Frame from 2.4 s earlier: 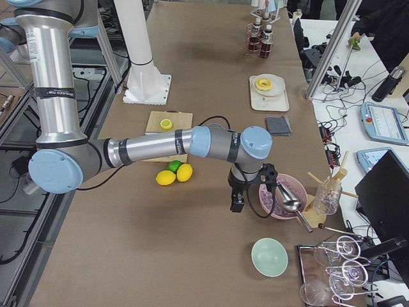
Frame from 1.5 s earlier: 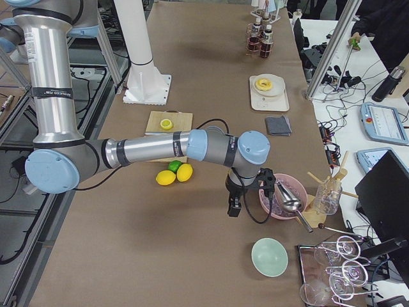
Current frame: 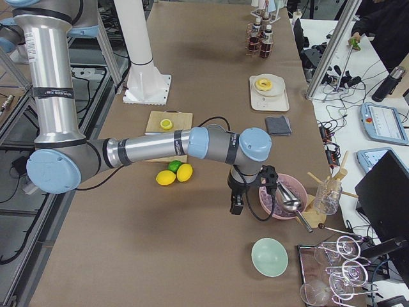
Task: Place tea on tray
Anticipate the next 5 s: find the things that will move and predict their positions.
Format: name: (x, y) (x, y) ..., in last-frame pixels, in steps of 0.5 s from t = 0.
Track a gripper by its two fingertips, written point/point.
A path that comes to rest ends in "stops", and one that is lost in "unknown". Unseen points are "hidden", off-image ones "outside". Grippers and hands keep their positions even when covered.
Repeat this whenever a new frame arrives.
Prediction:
robot's left gripper: outside outside outside outside outside outside/(238, 2) (242, 1)/(239, 6) (242, 3)/(239, 8) (243, 10)/(241, 16) (249, 17)/(248, 24) (252, 19)/(251, 26)

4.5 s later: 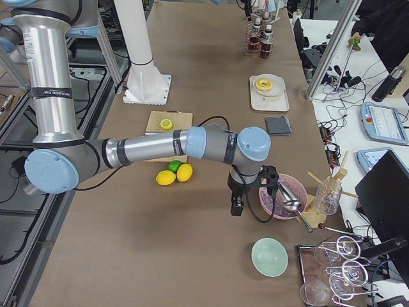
dark tea bottle with white cap: (254, 36) (254, 36) (254, 36) (254, 36) (254, 36) (255, 35) (255, 34) (256, 29) (257, 19) (252, 18) (247, 17)
robot's left gripper: (249, 17)/(248, 24) (252, 19)/(252, 26) (254, 20)/(254, 26) (256, 21)/(256, 26) (257, 21)/(257, 27) (257, 22)/(257, 27) (257, 23)/(257, 26) (259, 18)/(259, 21) (261, 7)/(261, 9) outside/(260, 1) (252, 2)/(252, 5)
robot's right gripper: (234, 189)/(234, 212) (234, 188)/(234, 212) (234, 188)/(234, 212) (234, 188)/(234, 212) (233, 189)/(233, 212) (233, 189)/(233, 213) (231, 190)/(231, 214) (229, 191)/(229, 215) stops

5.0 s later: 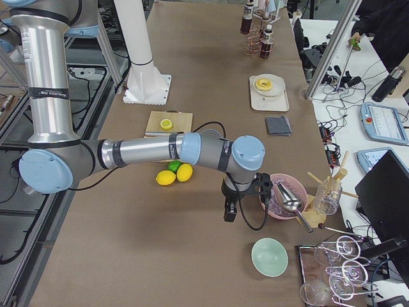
dark tea bottle with white cap: (247, 17) (234, 31) (227, 45) (221, 59) (217, 70) (214, 74) (213, 76) stops
robot's left gripper: (250, 3)/(251, 5) (236, 14)/(237, 17) (230, 27)/(231, 29) (224, 41)/(225, 43) (218, 53)/(218, 56) (213, 59)/(214, 62) (212, 61)/(212, 64) (212, 61)/(212, 65) (212, 57)/(213, 66) (214, 48)/(213, 57) (219, 43)/(219, 52)
robot's right gripper: (228, 193)/(227, 217) (228, 194)/(227, 218) (231, 198)/(231, 222) (231, 201)/(231, 225) (229, 204)/(228, 228) (226, 206)/(226, 231) (226, 207)/(225, 232) (226, 207)/(225, 232) stops

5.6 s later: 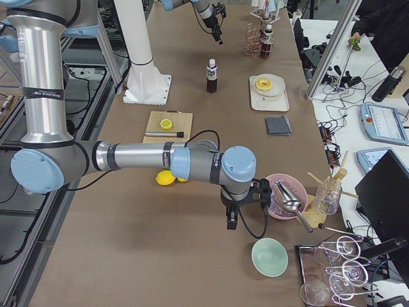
robot's left gripper: (219, 38)/(220, 47) (222, 25)/(221, 35) (229, 5)/(227, 15) outside outside stops
robot's right gripper: (231, 200)/(230, 225) (235, 179)/(235, 203) (235, 142)/(235, 162) (228, 107)/(227, 124) (220, 74)/(218, 86) (214, 57)/(212, 67) (216, 55)/(215, 64) (216, 54)/(215, 63) (216, 56)/(215, 65) (213, 58)/(212, 66) (213, 60)/(212, 67)

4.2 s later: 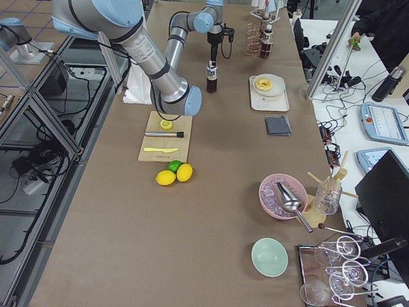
dark tea bottle with white cap: (212, 77) (212, 77) (212, 77) (219, 77) (238, 78) (256, 79) (271, 82) (276, 86) (275, 89) stops
robot's right gripper: (215, 57)/(213, 66) (213, 58)/(212, 67) (213, 62)/(213, 66) (216, 59)/(215, 62) (226, 51)/(225, 54) (251, 57)/(251, 60) (276, 65)/(276, 68) (281, 70)/(281, 73) (279, 73)/(279, 77) stops

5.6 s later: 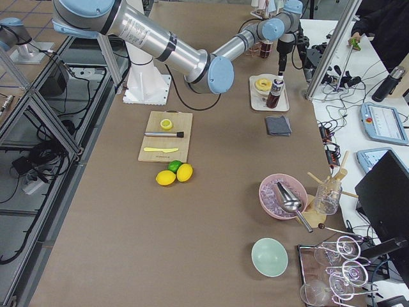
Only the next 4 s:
robot's right gripper: (279, 62)/(279, 72) (267, 54)/(266, 64) (251, 93)/(253, 103) (248, 150)/(256, 162) (234, 202)/(240, 226) (230, 203)/(234, 229) (229, 198)/(231, 223) stops

